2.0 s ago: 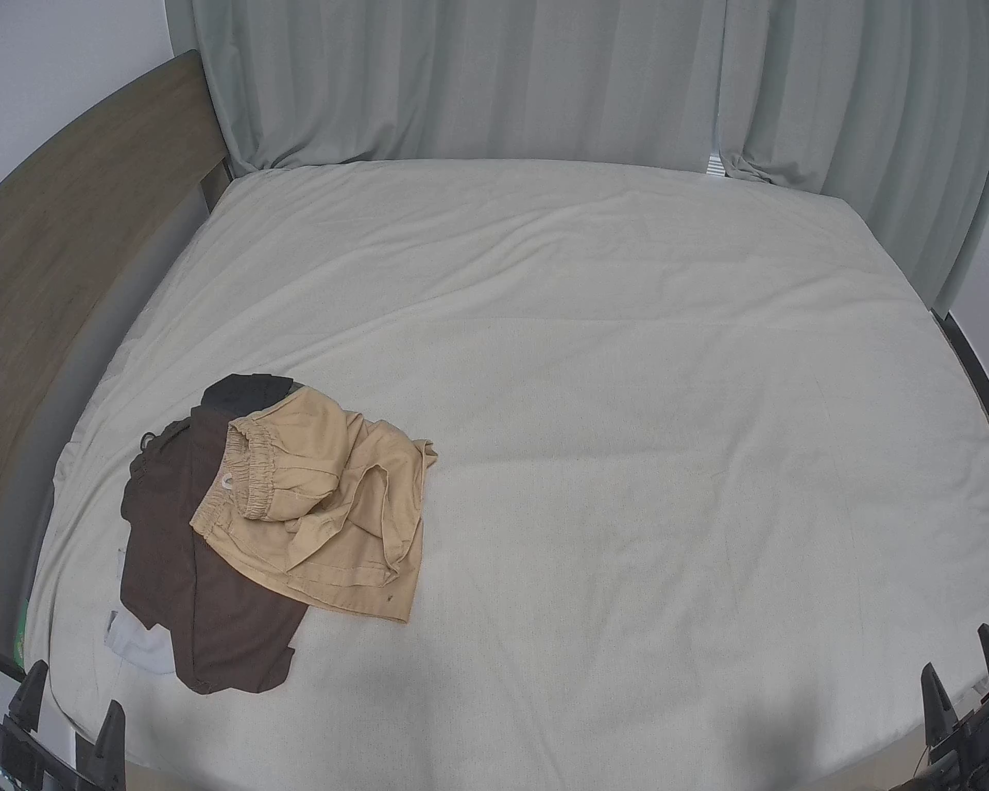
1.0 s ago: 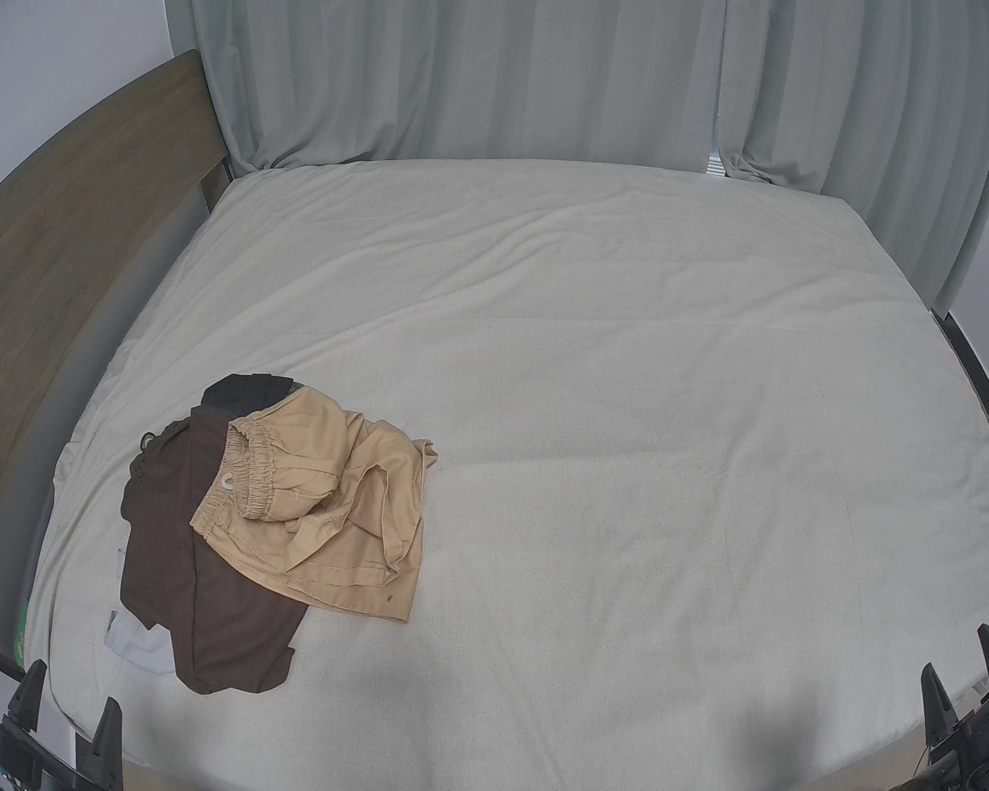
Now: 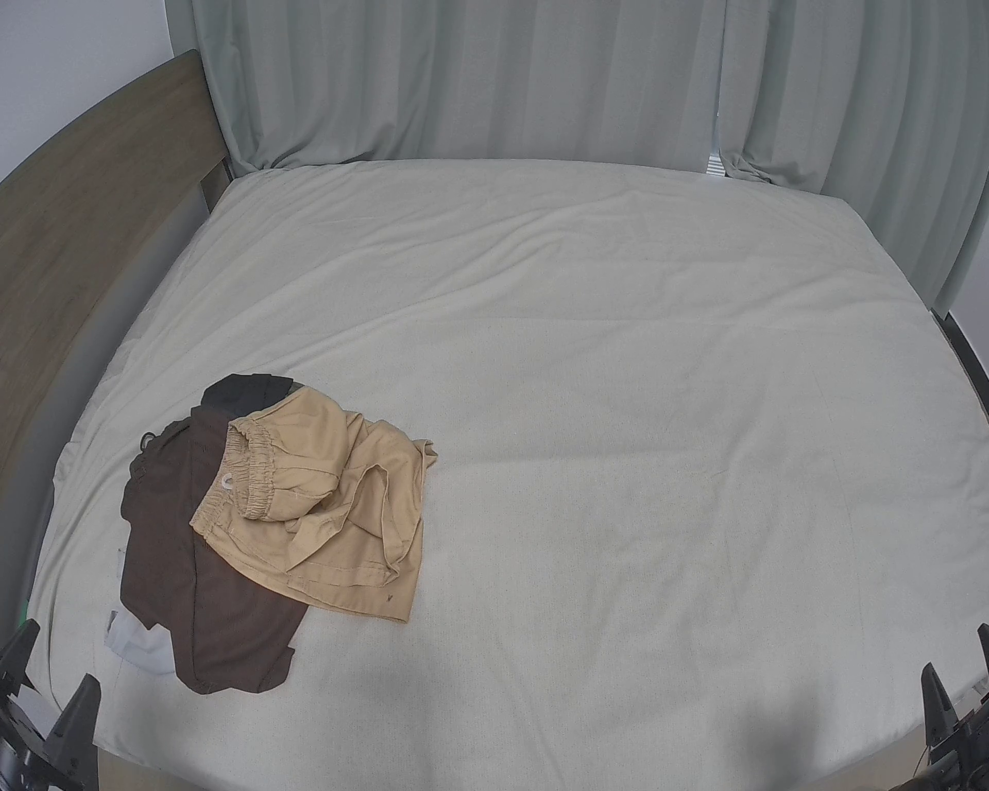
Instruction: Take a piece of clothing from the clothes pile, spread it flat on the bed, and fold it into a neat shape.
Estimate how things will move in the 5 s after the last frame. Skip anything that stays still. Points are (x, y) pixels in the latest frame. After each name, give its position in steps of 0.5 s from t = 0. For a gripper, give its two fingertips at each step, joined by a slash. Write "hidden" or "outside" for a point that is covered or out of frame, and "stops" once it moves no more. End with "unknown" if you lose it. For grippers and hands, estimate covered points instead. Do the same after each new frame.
robot's left gripper: (34, 621)/(90, 677) (77, 605)/(122, 652) (116, 578)/(160, 624) (139, 523)/(181, 556) (157, 504)/(197, 524) (173, 476)/(211, 491) (183, 466)/(217, 472) (200, 461)/(235, 467) (222, 458)/(257, 460) (237, 464)/(272, 464) (255, 467)/(290, 467)

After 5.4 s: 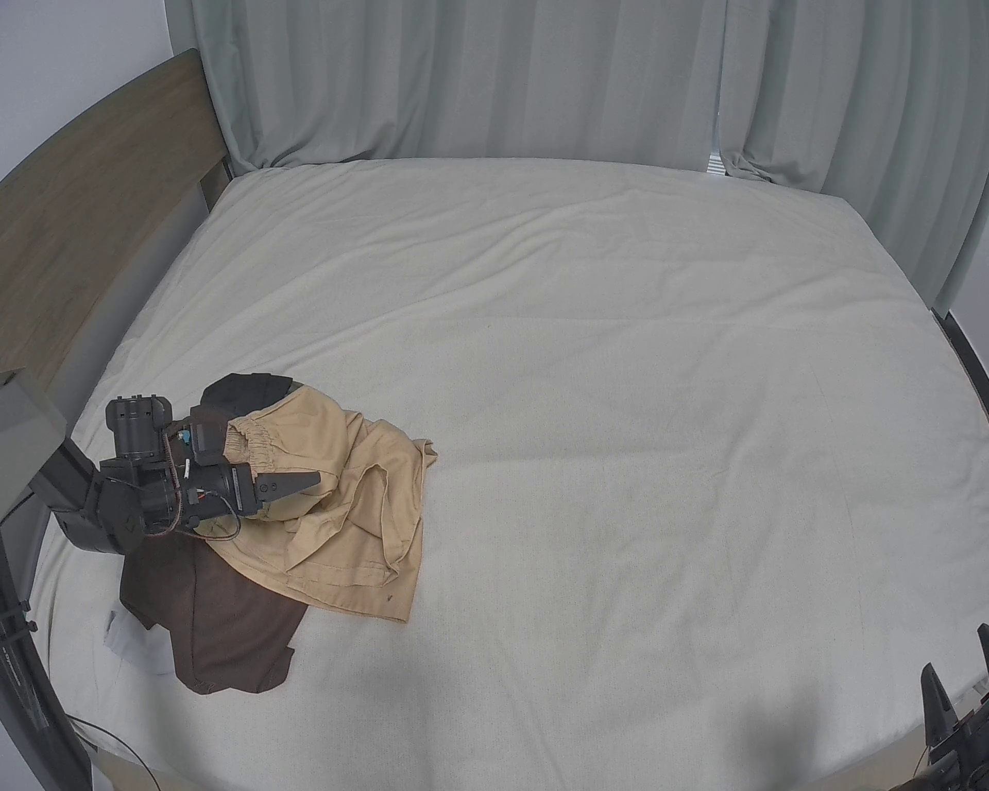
tan drawstring shorts: (326, 502) (327, 503) (328, 505) (328, 505) (328, 507) (331, 502) (336, 497) (342, 492) (352, 485) (427, 480) (477, 502)
robot's left gripper: (279, 473)/(315, 475) (296, 479)/(298, 480) (288, 477)/(290, 477) (278, 468)/(280, 467) (279, 470)/(281, 470) (289, 435)/(291, 433) (304, 382)/(305, 379) (330, 364)/(331, 360) (359, 346)/(360, 341) (419, 317)/(420, 311) (537, 326)/(539, 320)

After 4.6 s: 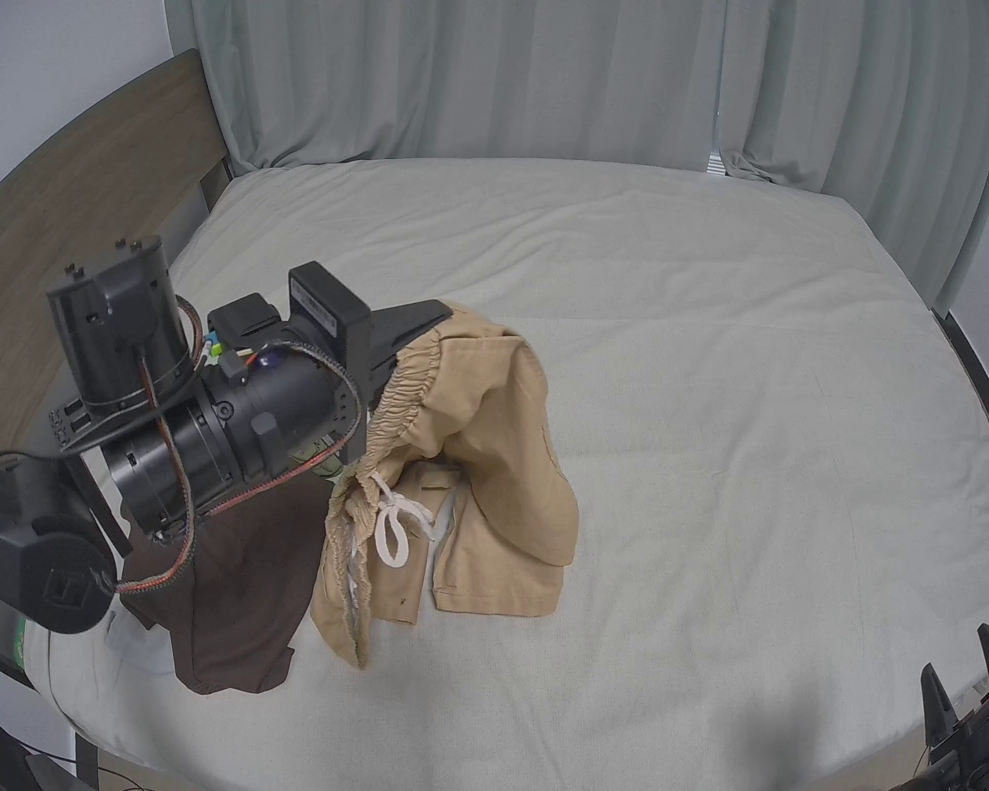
tan drawstring shorts: (442, 479) (485, 508) (519, 531) (576, 536) (658, 515) (652, 522) (587, 547) (522, 572) (510, 578) (501, 584) (498, 587)
robot's left gripper: (442, 314)/(444, 307) (563, 343)/(565, 336) (659, 401)/(663, 396) (751, 392)/(755, 387) (821, 266)/(824, 258) (685, 251)/(688, 242) (555, 373)/(557, 367) (480, 431)/(483, 428) (412, 463)/(414, 462) (376, 437)/(378, 437) (370, 484)/(372, 484)

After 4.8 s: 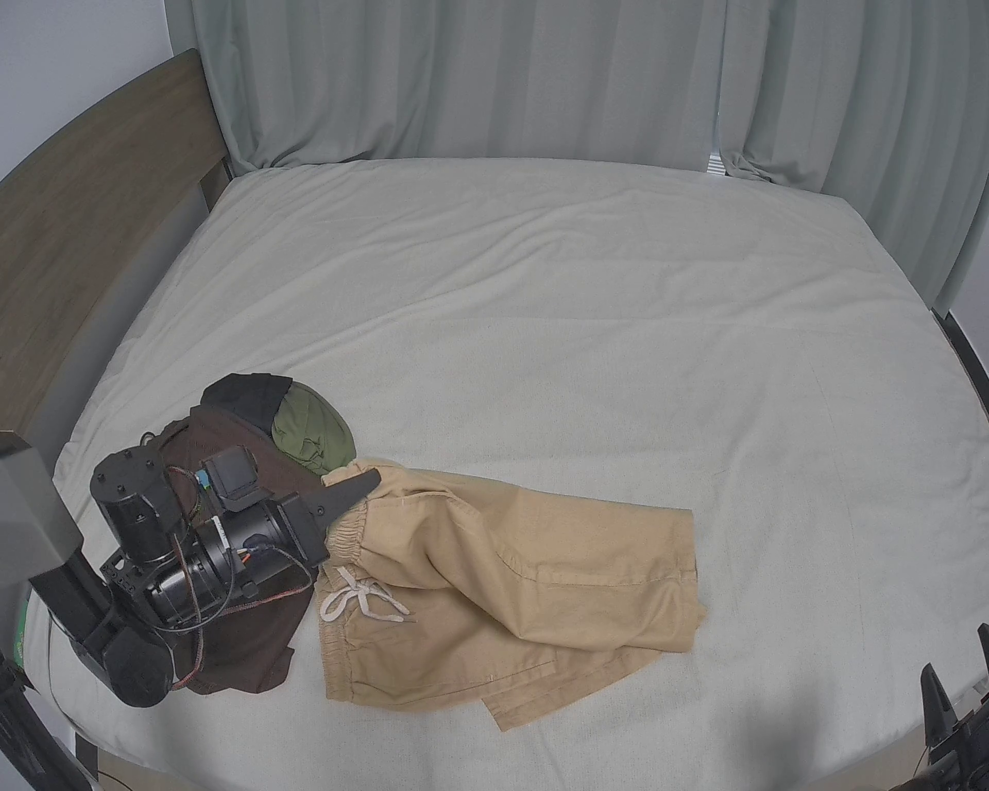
robot's left gripper: (373, 473)/(375, 473) (370, 487)/(373, 487) (371, 485)/(373, 485) (373, 484)/(375, 484) (378, 484)/(380, 484) (370, 481)/(372, 481) (361, 483)/(363, 483) stops
robot's right gripper: (932, 660)/(983, 623) (934, 658)/(985, 620) outside (944, 597)/(972, 560) (874, 603)/(901, 554) (830, 534)/(853, 505) (790, 521)/(814, 516) (757, 526)/(786, 526) (732, 528)/(763, 536) (710, 520)/(741, 535) (690, 536)/(722, 550)

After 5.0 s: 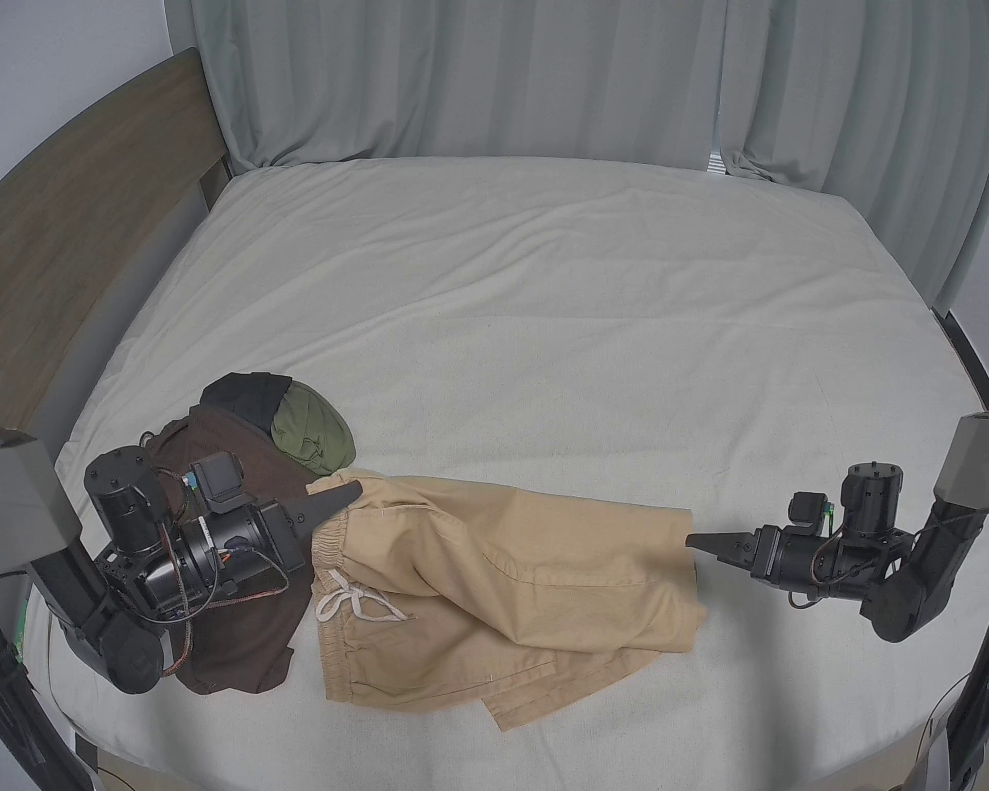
tan drawstring shorts: (494, 589) (494, 589) (494, 589) (494, 589) (494, 588) (494, 583) (494, 572) (493, 554) (500, 535) (507, 519) (514, 503)
robot's left gripper: (355, 485)/(357, 486) (355, 486)/(357, 487) (352, 485)/(354, 485) (352, 485)/(355, 485) (353, 484)/(355, 484) (353, 473)/(355, 473) (350, 427)/(352, 427) (339, 396)/(341, 395) (327, 374)/(328, 373) (311, 362)/(312, 362) (296, 371)/(298, 372)
robot's right gripper: (690, 536)/(722, 550) (675, 549)/(706, 565) (655, 552)/(684, 569) (645, 562)/(674, 577) (636, 576)/(656, 585) (652, 571)/(653, 571) (668, 534)/(669, 534) (695, 483)/(696, 484) (719, 429)/(720, 430) (757, 374)/(758, 375) (776, 353)/(776, 355)

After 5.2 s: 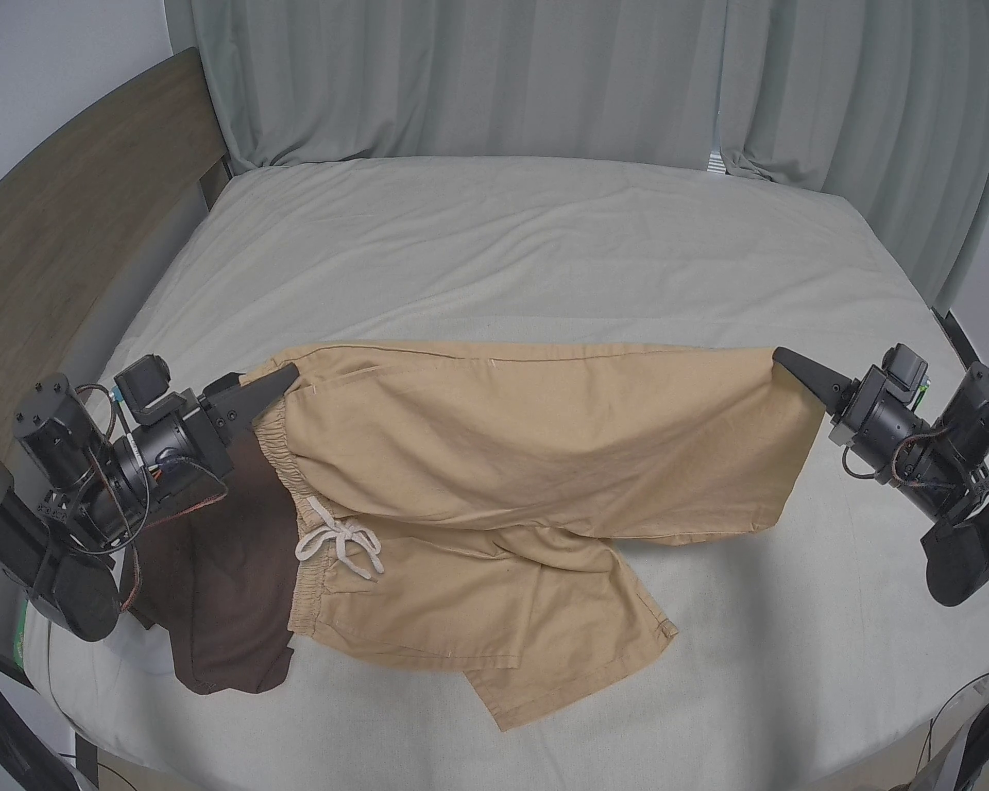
tan drawstring shorts: (516, 496) (516, 491) (516, 492) (516, 492) (515, 492) (513, 488) (507, 494) (498, 508) (490, 521) (485, 522) (490, 530)
robot's left gripper: (289, 369)/(291, 369) (280, 362)/(281, 362) (281, 363)/(283, 363) (294, 360)/(296, 360) (308, 350)/(310, 350) (326, 344)/(328, 344) (340, 328)/(342, 327) (354, 338)/(355, 337) (346, 351)/(369, 325) (322, 357)/(348, 322) (281, 401)/(313, 371)
robot's right gripper: (781, 348)/(782, 349) (788, 342)/(788, 344) (787, 344)/(788, 346) (781, 346)/(781, 348) (757, 350)/(757, 351) (739, 353)/(740, 354) (721, 351)/(722, 352) (706, 359)/(707, 360) (706, 355)/(721, 375) (722, 389)/(740, 411) (733, 451)/(753, 465)

